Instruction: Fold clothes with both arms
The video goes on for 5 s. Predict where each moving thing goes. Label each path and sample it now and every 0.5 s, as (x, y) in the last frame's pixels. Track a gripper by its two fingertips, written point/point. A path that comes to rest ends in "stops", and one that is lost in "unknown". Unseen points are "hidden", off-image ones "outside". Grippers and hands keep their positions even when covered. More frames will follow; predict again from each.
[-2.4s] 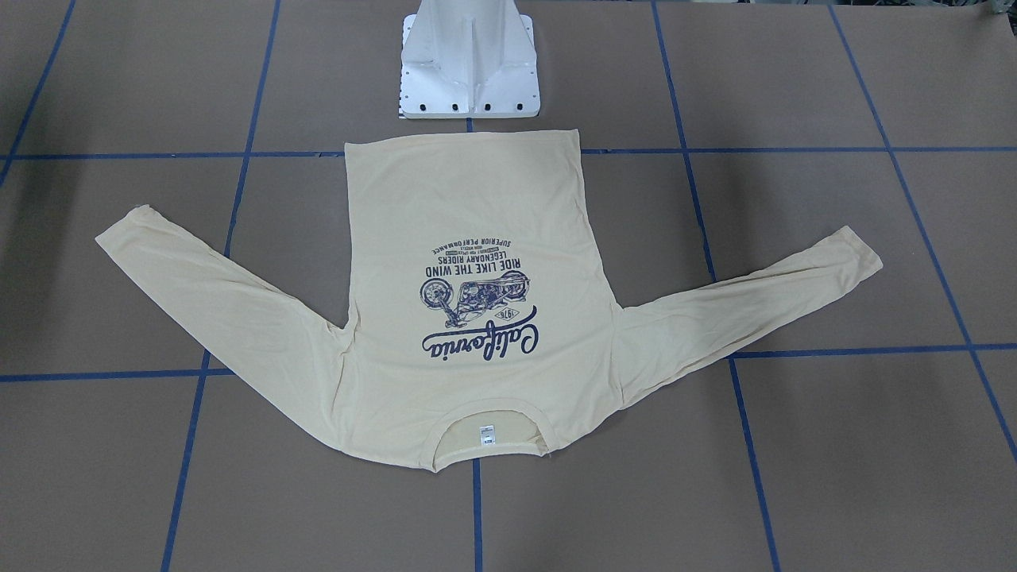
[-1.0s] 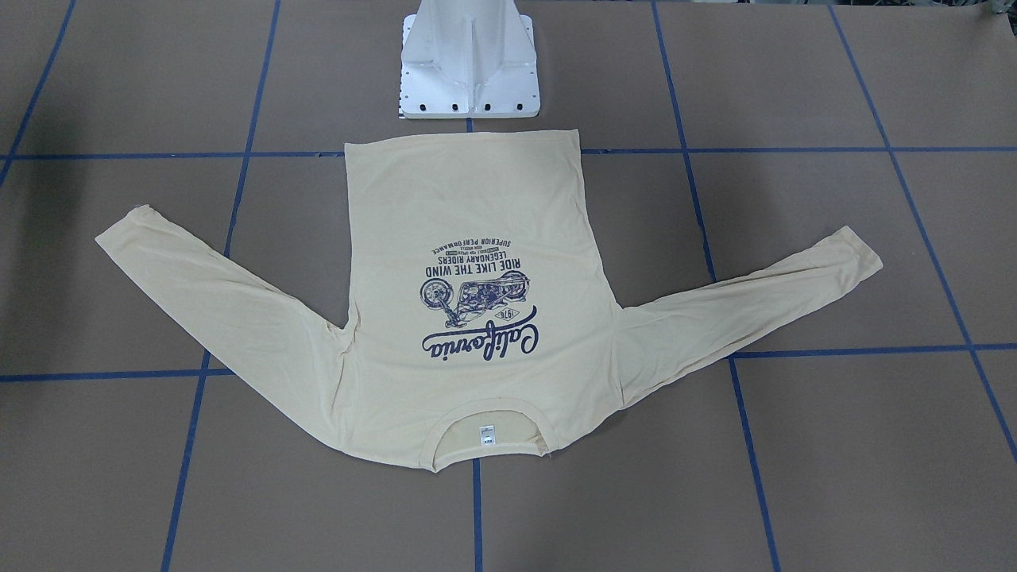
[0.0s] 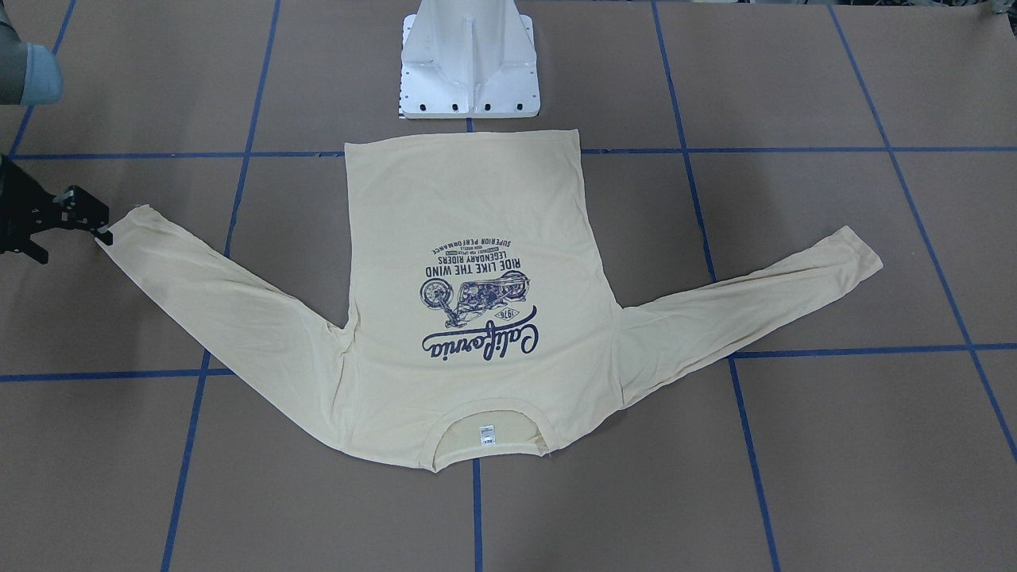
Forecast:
robot's left gripper: outside outside/(958, 217) (1010, 226)/(946, 215) (1009, 224)/(945, 213) (1008, 223)/(944, 210) (1008, 222)/(944, 210) (1008, 222)/(944, 210) (1008, 221)/(943, 208) (1007, 218)/(943, 205) (1006, 215)/(941, 202) (1000, 215)/(936, 201)
robot's right gripper: (112, 241)/(52, 258) (115, 211)/(58, 224) (135, 222)/(78, 235) (143, 224)/(87, 237) (139, 225)/(86, 237) (140, 225)/(93, 235) (135, 227)/(109, 233) (133, 225)/(122, 228) (127, 223)/(126, 224) (155, 230)/(153, 230) (259, 268)/(258, 268)

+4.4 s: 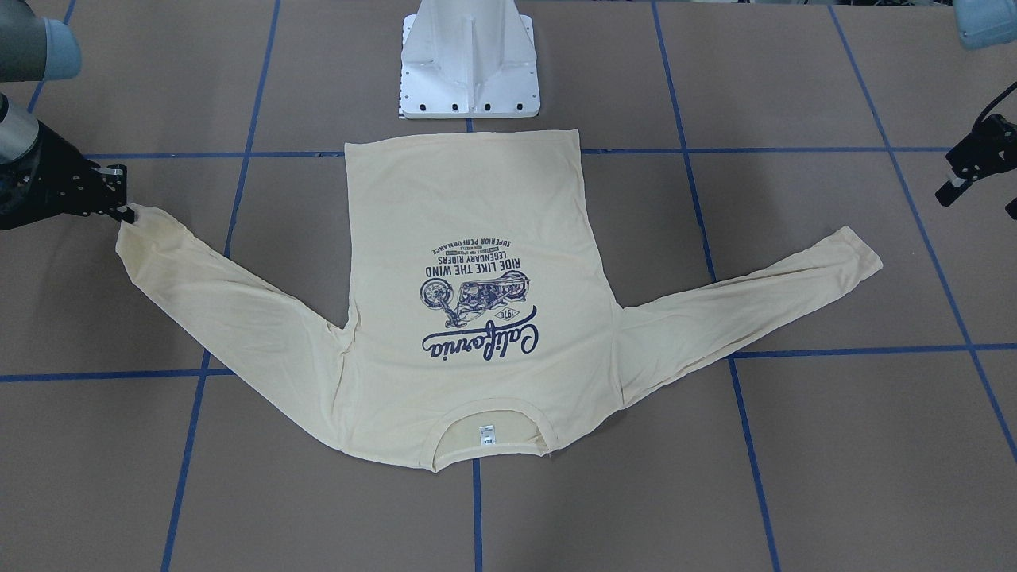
cream long-sleeved printed shirt: (474, 310) (483, 310) (492, 311) (502, 311) stops
robot's left gripper: (1007, 215)/(942, 202) (1000, 215)/(937, 201) (997, 215)/(935, 200) (997, 216)/(935, 202) (996, 217)/(935, 205) (996, 219)/(935, 206) (996, 220)/(935, 207) (993, 222)/(933, 211) (936, 238)/(880, 232) (909, 246)/(854, 248) (929, 255)/(879, 258)
robot's right gripper: (142, 225)/(141, 225) (245, 265)/(244, 265) (334, 250)/(332, 250) (456, 255)/(454, 256) (542, 301)/(540, 302) (561, 309)/(560, 310) (582, 305)/(567, 310) (627, 294)/(569, 306) (585, 267)/(517, 271) (429, 244)/(359, 247) (337, 208)/(263, 211)

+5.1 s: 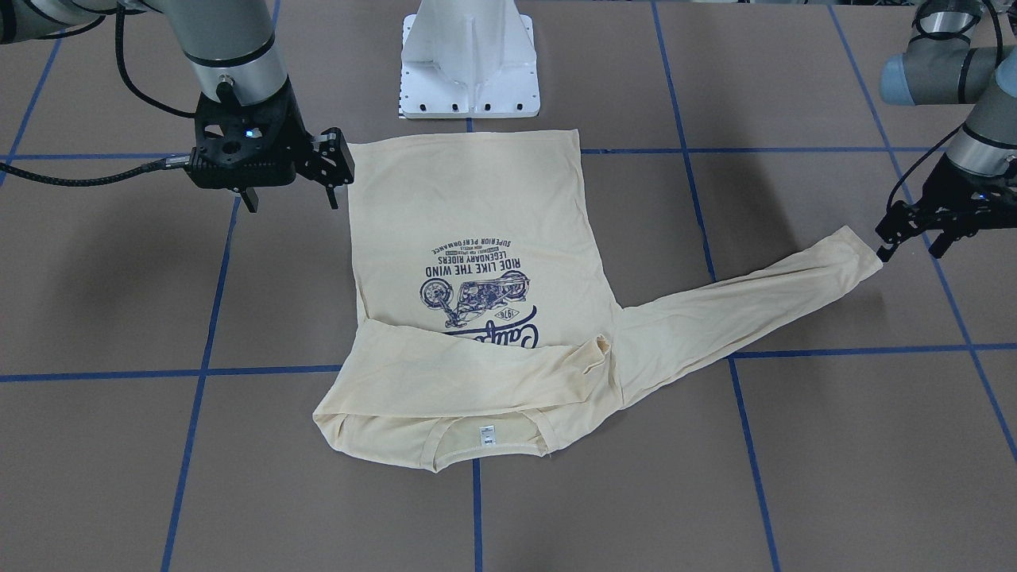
robot's left gripper: (931, 257)/(882, 260) (896, 259)/(848, 259) (885, 258)/(838, 257) (888, 255)/(842, 255) (887, 255)/(846, 256) (875, 258)/(852, 259) (870, 259)/(853, 259) (861, 259)/(858, 259) (842, 245)/(841, 245) (792, 226)/(791, 226) (681, 233)/(681, 233)
robot's right gripper: (333, 205)/(259, 209) (332, 201)/(258, 205) (333, 200)/(260, 204) (334, 199)/(261, 204) (336, 199)/(262, 203) (335, 197)/(262, 202) (335, 197)/(261, 201) (334, 197)/(260, 202) (330, 197)/(257, 201) (297, 184)/(224, 187) (237, 162)/(165, 165)

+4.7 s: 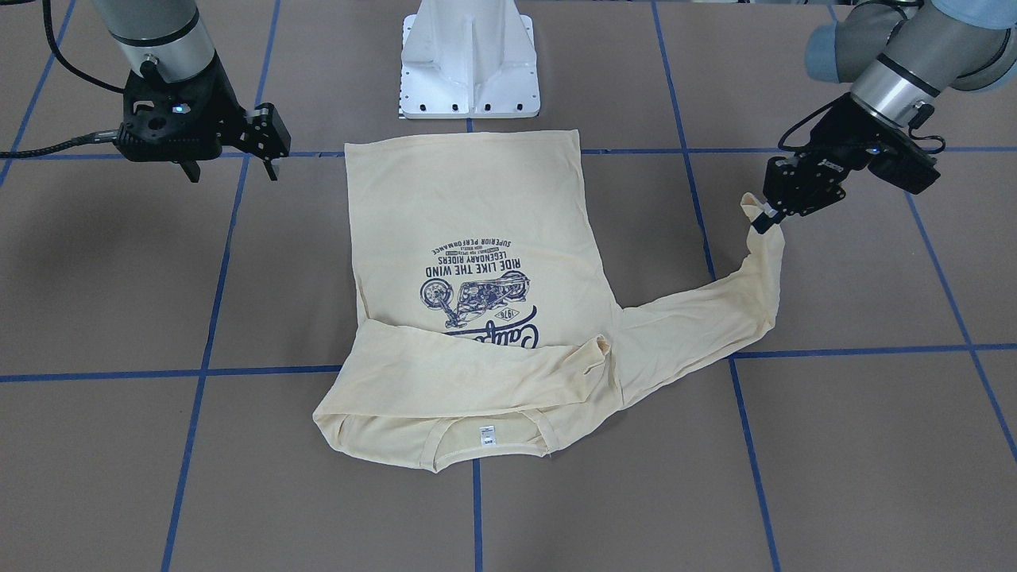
cream long-sleeved printed shirt: (497, 311) (487, 310) (477, 309) stops
robot's left gripper: (759, 232)/(758, 232) (614, 227)/(614, 226) (417, 251)/(416, 251) (360, 328)/(360, 328) (367, 319)/(335, 317) (422, 289)/(366, 280) (524, 247)/(472, 241) (574, 209)/(522, 201) stops
robot's right gripper: (275, 178)/(203, 180) (220, 152)/(148, 155) (212, 146)/(140, 149) (213, 148)/(141, 151) (214, 151)/(142, 154) (224, 147)/(153, 152) (293, 148)/(228, 156) (355, 143)/(300, 152) (368, 145)/(317, 150) (373, 144)/(324, 148) (372, 143)/(330, 147)

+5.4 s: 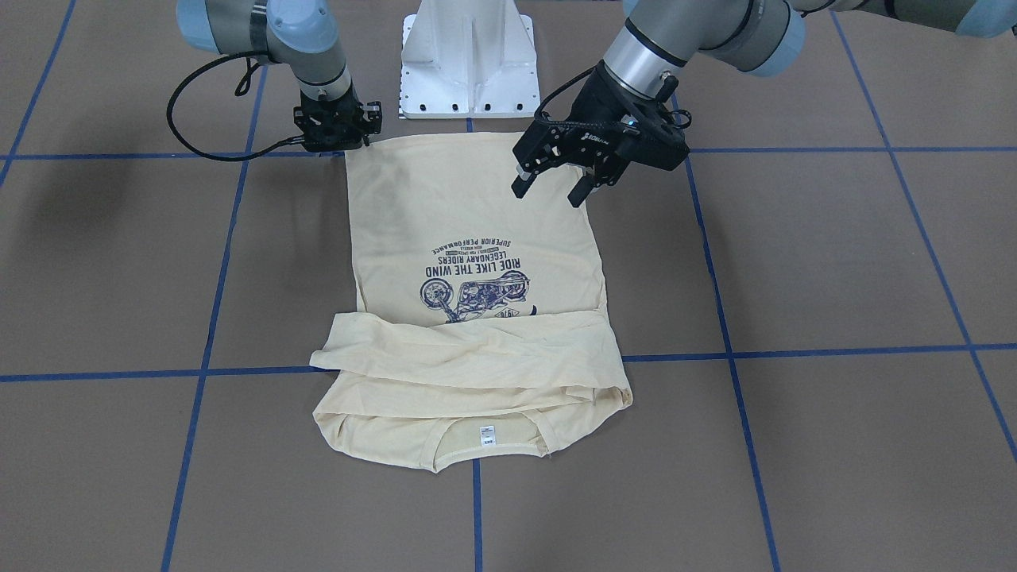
robot's left gripper: (570, 205)/(518, 195) (570, 206)/(518, 196) (568, 205)/(517, 195) (558, 194)/(508, 187) (549, 156)/(502, 158) (580, 142)/(537, 150) (592, 142)/(555, 150) (587, 131)/(551, 138) stops
robot's right gripper: (367, 143)/(335, 146) (361, 143)/(343, 145) (353, 142)/(353, 142) (359, 132)/(359, 132) (363, 122)/(363, 122) (363, 121)/(363, 121) (362, 123)/(362, 123) stops

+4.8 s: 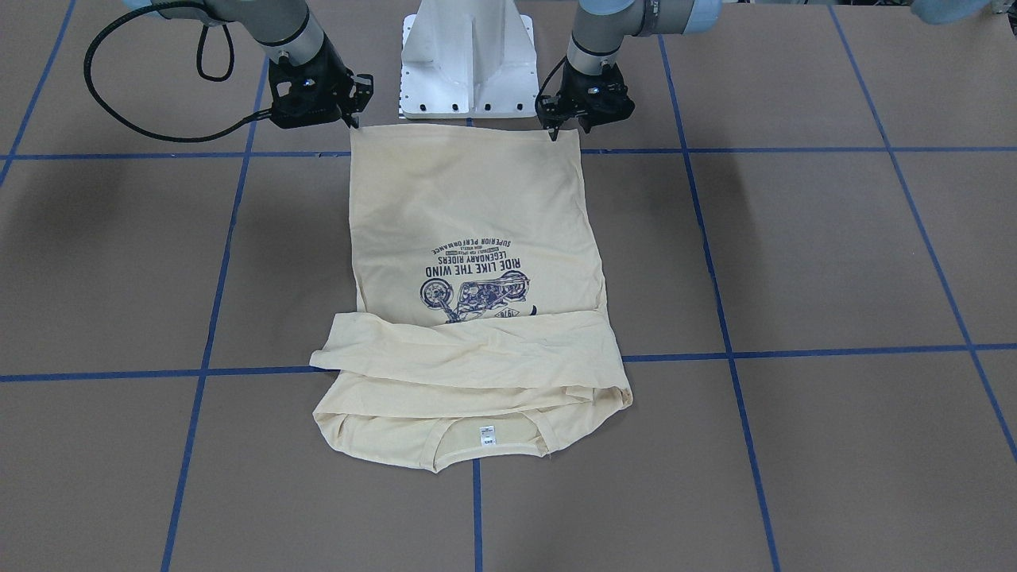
cream long-sleeved printed shirt: (470, 305) (470, 305) (470, 305) (470, 305) (470, 304) (470, 304) (466, 282) (461, 252) (461, 251) (460, 278) (460, 305)
robot's left gripper: (584, 133)/(553, 139) (585, 136)/(556, 143) (582, 138)/(559, 144) (573, 138)/(564, 140) (565, 136)/(564, 136) (570, 126)/(570, 126) (576, 105)/(575, 105) (565, 72)/(564, 72) (580, 103)/(579, 103) (616, 153)/(615, 153) (639, 212)/(638, 213)
robot's right gripper: (356, 126)/(356, 126) (355, 126)/(355, 126) (354, 126)/(353, 126) (353, 127)/(352, 127) (352, 127)/(351, 127) (348, 126)/(348, 126) (342, 87)/(341, 87) (352, 58)/(351, 58) (331, 109)/(331, 109) (295, 162)/(295, 162) (263, 218)/(262, 218)

